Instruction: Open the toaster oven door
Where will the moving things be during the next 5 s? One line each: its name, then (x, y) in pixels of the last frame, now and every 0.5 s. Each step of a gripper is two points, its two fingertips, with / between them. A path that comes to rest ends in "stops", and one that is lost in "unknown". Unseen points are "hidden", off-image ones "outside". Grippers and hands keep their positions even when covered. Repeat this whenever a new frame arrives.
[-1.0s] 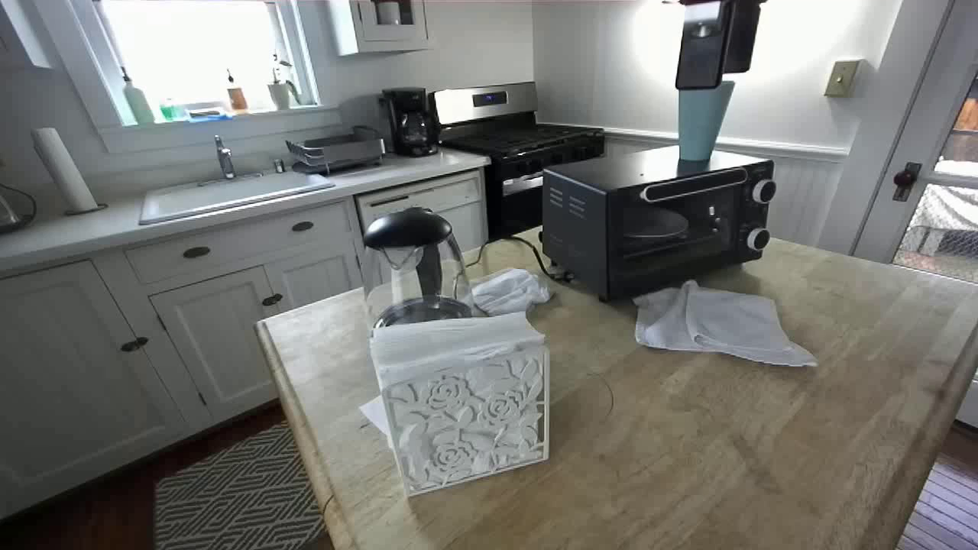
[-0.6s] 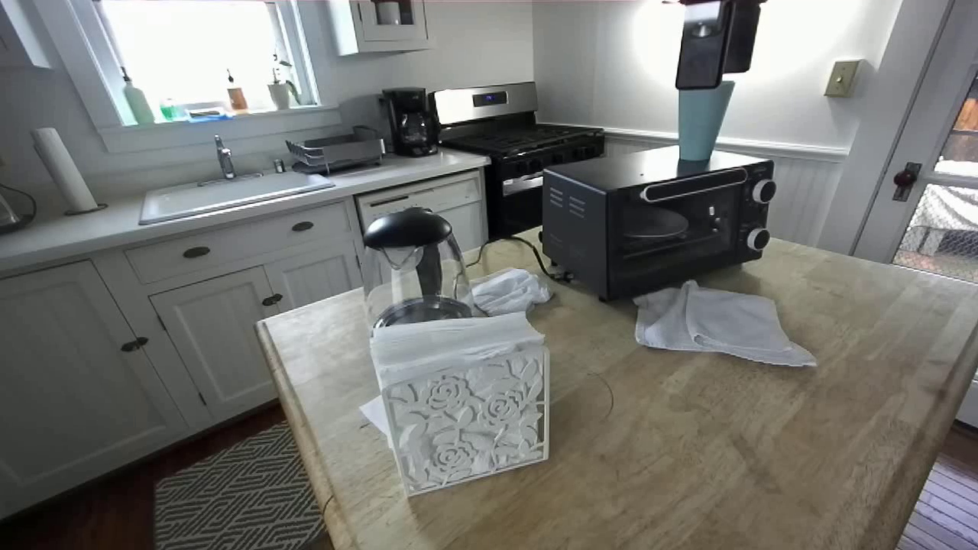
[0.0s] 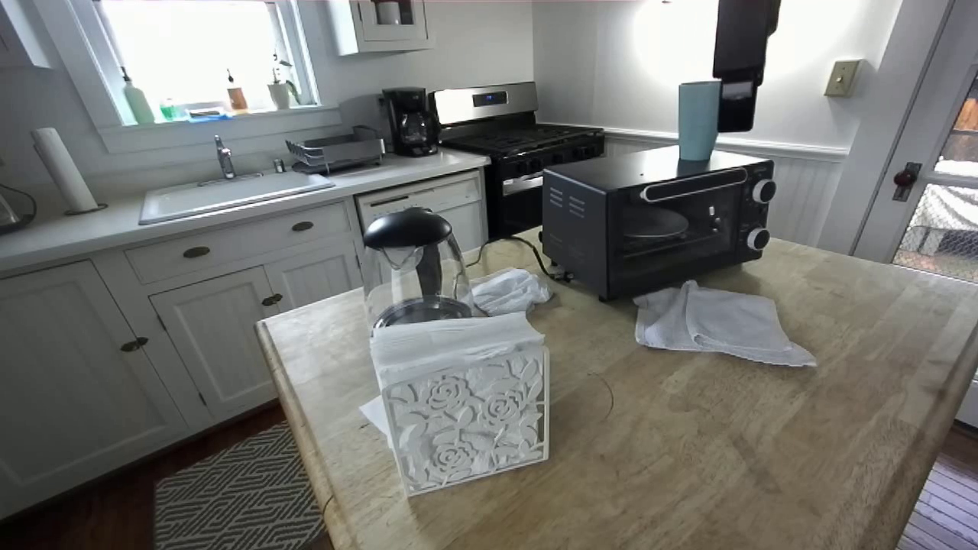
toaster oven glass door: (680, 225) (680, 225) (680, 225) (680, 225) (680, 225) (680, 225) (680, 225) (680, 225) (683, 227) (691, 235) (704, 251)
gripper: (747, 85)/(733, 127) (742, 128)/(756, 171) (722, 150)/(742, 188) (721, 150)/(742, 188) (719, 160)/(738, 197) (711, 167)/(732, 203) (694, 173)/(717, 210) (685, 178)/(712, 214) (687, 190)/(720, 225) (707, 210)/(748, 242) (723, 239)/(771, 266)

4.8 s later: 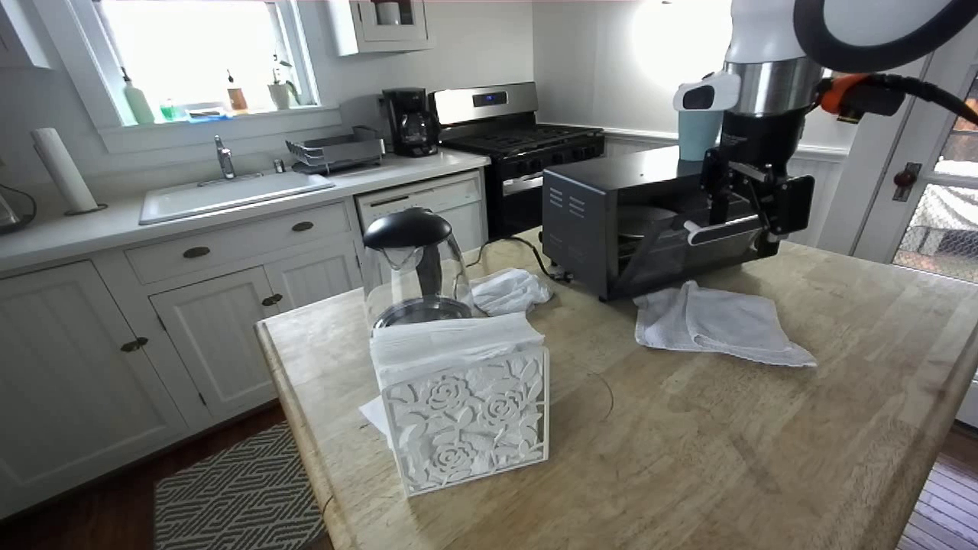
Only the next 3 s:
toaster oven glass door: (698, 243) (711, 264) (724, 299) stops
gripper: (718, 224)/(763, 253) (728, 260)/(780, 285) (752, 274)/(812, 292) (790, 261)/(840, 273) (858, 214)/(884, 220) (920, 173)/(916, 176) (942, 148)/(912, 149)

